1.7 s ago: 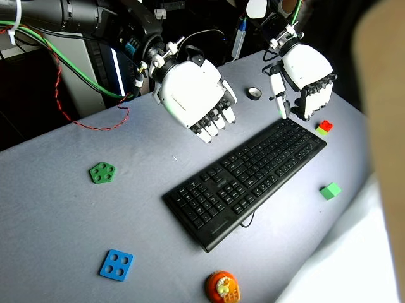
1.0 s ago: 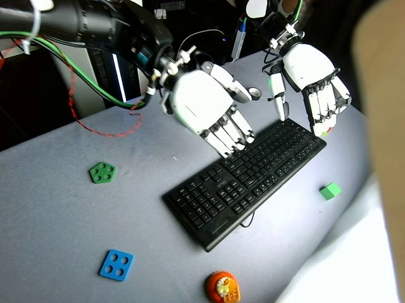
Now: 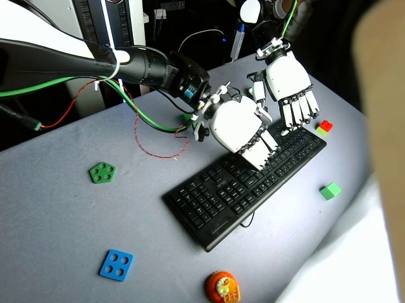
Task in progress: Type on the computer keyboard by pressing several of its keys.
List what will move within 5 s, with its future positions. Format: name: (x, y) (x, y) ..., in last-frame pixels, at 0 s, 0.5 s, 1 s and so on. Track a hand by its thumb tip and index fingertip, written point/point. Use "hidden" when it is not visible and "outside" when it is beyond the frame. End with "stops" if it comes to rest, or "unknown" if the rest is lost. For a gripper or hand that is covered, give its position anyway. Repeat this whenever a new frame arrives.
left robot hand: (269, 124)/(277, 152) (270, 124)/(279, 152) (271, 125)/(280, 153) (270, 126)/(276, 154) (271, 128)/(278, 155) (269, 125)/(276, 152) (266, 122)/(274, 150) (268, 117)/(275, 145) (269, 112)/(276, 140) (265, 111)/(274, 141) (262, 110)/(272, 141)
right robot hand: (261, 111)/(284, 133) (260, 114)/(285, 137) (259, 116)/(286, 140) (261, 117)/(285, 144) (263, 117)/(286, 143) (264, 117)/(286, 143) (265, 116)/(286, 143) (269, 118)/(292, 137) (274, 119)/(299, 131) (263, 110)/(290, 127) (253, 103)/(280, 125)

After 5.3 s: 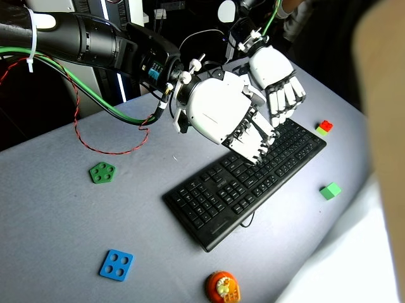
right robot hand: (248, 101)/(275, 126) (244, 103)/(271, 125) (243, 105)/(268, 126) (243, 110)/(269, 131) (244, 116)/(271, 138) (247, 122)/(276, 146) (252, 127)/(282, 150) (254, 127)/(286, 150) (255, 128)/(287, 151) (256, 128)/(290, 151) (264, 131)/(300, 149)

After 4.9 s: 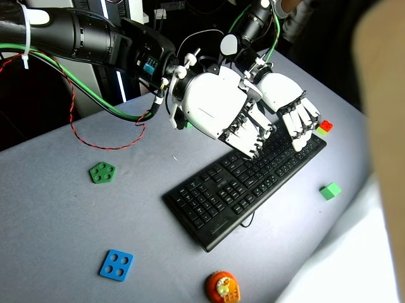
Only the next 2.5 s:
left robot hand: (258, 102)/(269, 136) (254, 100)/(264, 134) (247, 102)/(253, 136) (239, 105)/(239, 131) (239, 105)/(235, 130) (237, 107)/(234, 129)
right robot hand: (262, 129)/(298, 150) (275, 133)/(310, 145) (291, 127)/(324, 133) (302, 116)/(316, 112) (316, 109)/(325, 105) (318, 79)/(328, 76)

